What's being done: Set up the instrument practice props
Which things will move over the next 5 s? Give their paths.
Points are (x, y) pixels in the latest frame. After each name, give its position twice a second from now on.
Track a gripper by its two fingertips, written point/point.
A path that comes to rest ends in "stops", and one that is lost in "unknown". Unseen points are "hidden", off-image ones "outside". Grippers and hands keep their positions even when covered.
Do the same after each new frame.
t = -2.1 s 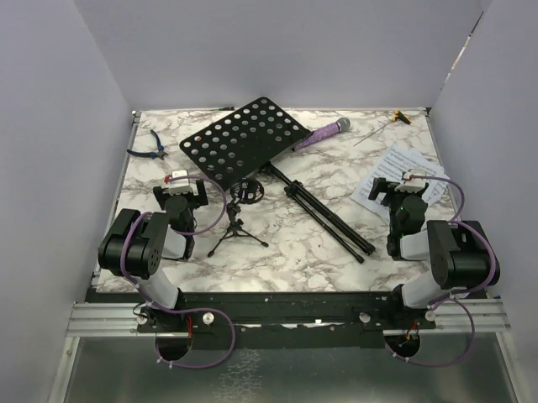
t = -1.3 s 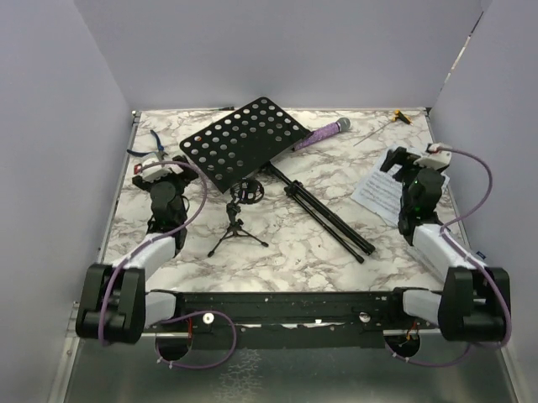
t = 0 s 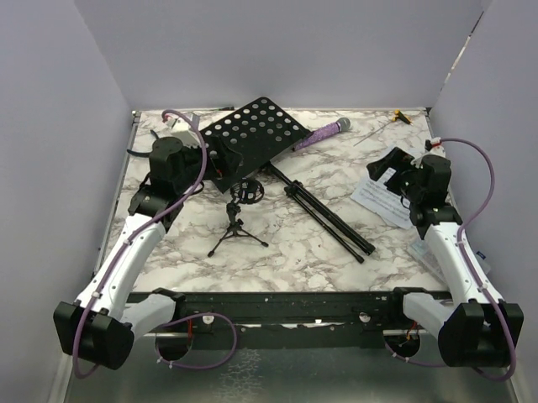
small black microphone tripod: (239, 214) (239, 214) (239, 214) (238, 214) (237, 213) (230, 211) (215, 211) (191, 212) (166, 214) stops
robot's left gripper: (215, 157)/(242, 156) (231, 188)/(260, 197) (224, 188)/(251, 197) (220, 200)/(249, 212) (226, 205)/(243, 211) (220, 199)/(231, 202) (206, 196)/(218, 198) (183, 198)/(194, 198) (153, 200)/(165, 198) (134, 189)/(168, 180) (188, 155)/(219, 150)
robot's right gripper: (370, 165)/(392, 178) (339, 179)/(360, 184) (310, 195)/(333, 194) (309, 193)/(333, 191) (311, 191)/(335, 189) (314, 191)/(340, 189) stops

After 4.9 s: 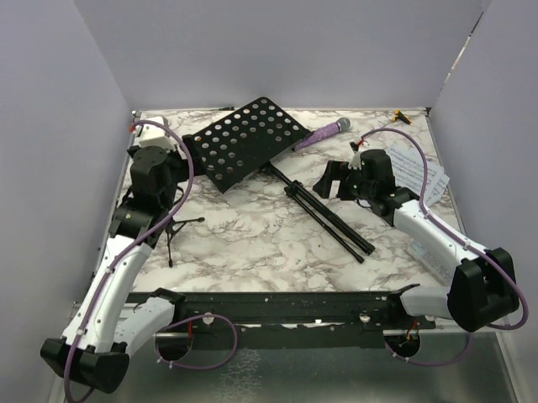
black perforated music stand: (271, 170) (271, 170) (271, 170) (271, 170) (271, 170) (273, 167) (277, 164) (280, 162) (280, 161) (282, 159) (283, 139)
robot's left gripper: (167, 157)/(200, 151) (214, 181)/(238, 168) (204, 194)/(223, 176) (215, 190)/(231, 175) (223, 184)/(234, 173) (226, 176)/(236, 167) (235, 164)/(241, 157) (238, 154)/(242, 149) (244, 155)/(244, 154) (245, 146)/(245, 146) (248, 127)/(248, 127)
robot's right gripper: (315, 187)/(339, 188) (316, 194)/(340, 195) (316, 195)/(340, 197) (316, 196)/(340, 197) (317, 196)/(342, 198) (317, 196)/(342, 198) (318, 195)/(343, 196) (319, 194)/(344, 194) (320, 191)/(345, 191) (326, 181)/(353, 178) (318, 183)/(342, 177)

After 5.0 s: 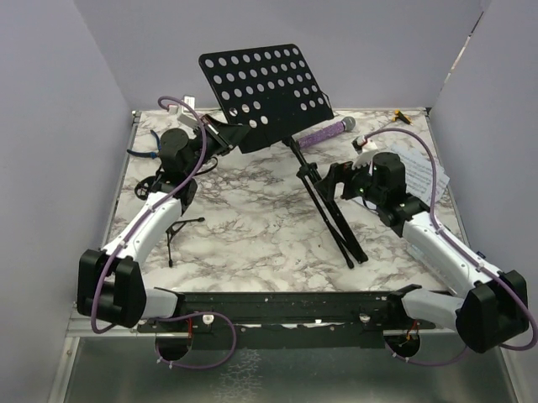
black perforated music stand: (283, 139) (281, 131) (280, 140) (280, 159) (281, 179) (280, 171) (280, 158) (279, 152) (278, 153) (277, 154) (269, 141)
robot's left gripper: (247, 125)/(248, 125) (245, 120)/(246, 120) (243, 119)/(243, 119) (236, 117)/(241, 116) (222, 109)/(241, 111) (238, 151)/(254, 147) (259, 190)/(274, 181) (264, 172)/(270, 161) (281, 156)/(282, 147) (285, 151)/(285, 147) (286, 142)/(286, 140)
robot's right gripper: (315, 185)/(338, 178) (301, 199)/(316, 192) (299, 202)/(303, 200) (296, 204)/(302, 200) (302, 215)/(310, 215) (298, 205)/(305, 208) (293, 186)/(297, 192) (294, 188)/(297, 193) (294, 188)/(296, 194) (294, 192)/(296, 196) (297, 193)/(301, 193)

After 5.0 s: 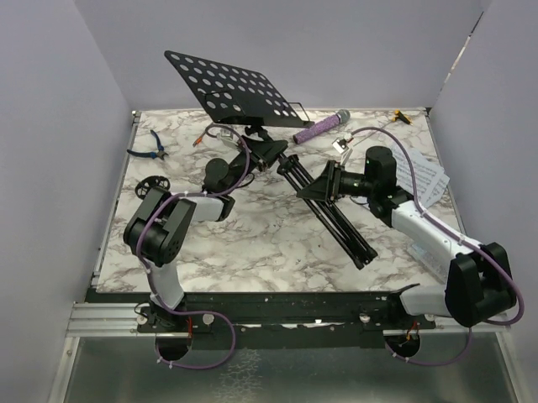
black perforated music stand: (268, 142) (286, 132) (285, 120) (300, 126) (301, 126) (299, 126) (301, 128) (299, 108) (284, 114) (287, 120) (287, 121)
robot's left gripper: (286, 143)/(286, 141) (291, 140)/(294, 140) (281, 143)/(285, 144) (282, 142)/(287, 145) (281, 143)/(285, 145) (282, 145)/(286, 147) (281, 145)/(285, 148) (279, 126)/(284, 130) (280, 129)/(285, 133) (287, 137)/(291, 142) (285, 140)/(290, 145)
robot's right gripper: (297, 194)/(301, 194) (299, 182)/(308, 172) (304, 186)/(316, 170) (306, 190)/(320, 173) (289, 202)/(297, 186) (259, 212)/(262, 200) (253, 206)/(253, 205) (257, 185)/(258, 183) (271, 180)/(273, 178) (281, 193)/(294, 181) (283, 200)/(294, 188)

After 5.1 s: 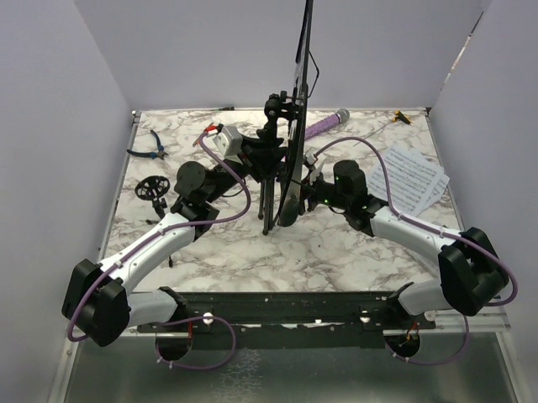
black perforated music stand: (287, 121) (286, 119) (287, 113) (293, 104) (298, 99) (314, 96) (319, 96) (319, 99) (319, 102) (316, 106) (308, 112)
robot's left gripper: (285, 140)/(289, 145) (284, 139)/(288, 144) (284, 135)/(288, 139) (291, 123)/(295, 128) (291, 123)/(296, 127) (296, 115)/(301, 119) (296, 113)/(302, 117) (294, 110)/(299, 114) (291, 106)/(297, 110) (292, 104)/(298, 108) (287, 117)/(293, 121)
robot's right gripper: (282, 199)/(291, 189) (280, 193)/(281, 192) (286, 188)/(287, 187) (297, 176)/(298, 176) (307, 172)/(308, 171) (305, 171)/(306, 170) (303, 171)/(304, 170) (304, 175)/(305, 174) (308, 173)/(308, 173) (310, 179)/(310, 178) (310, 188)/(317, 184)

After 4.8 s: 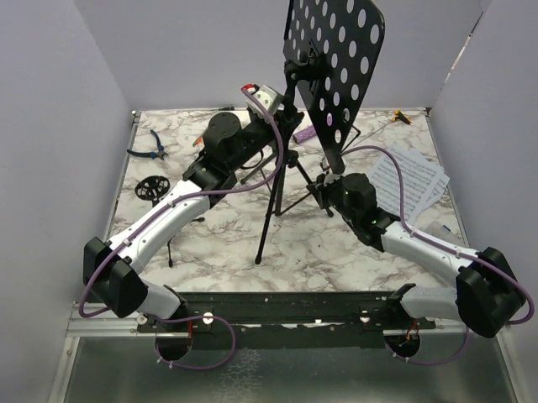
black perforated music stand: (314, 109) (300, 117) (293, 122) (288, 122) (283, 122) (280, 121) (286, 120) stops
robot's left gripper: (292, 111)/(298, 115) (276, 108)/(282, 111) (277, 115)/(283, 118) (276, 116)/(281, 120) (277, 114)/(282, 119) (268, 115)/(273, 119) (261, 117)/(277, 130) (235, 130)/(263, 145) (228, 164)/(256, 172) (237, 179)/(262, 189) (245, 191)/(267, 200)
robot's right gripper: (313, 184)/(314, 184) (303, 197)/(320, 186) (291, 190)/(308, 176) (287, 192)/(302, 176) (289, 193)/(302, 176) (293, 187)/(308, 173) (292, 185)/(307, 171) (293, 184)/(307, 171) (295, 193)/(310, 181) (301, 183)/(315, 173) (291, 172)/(300, 162)

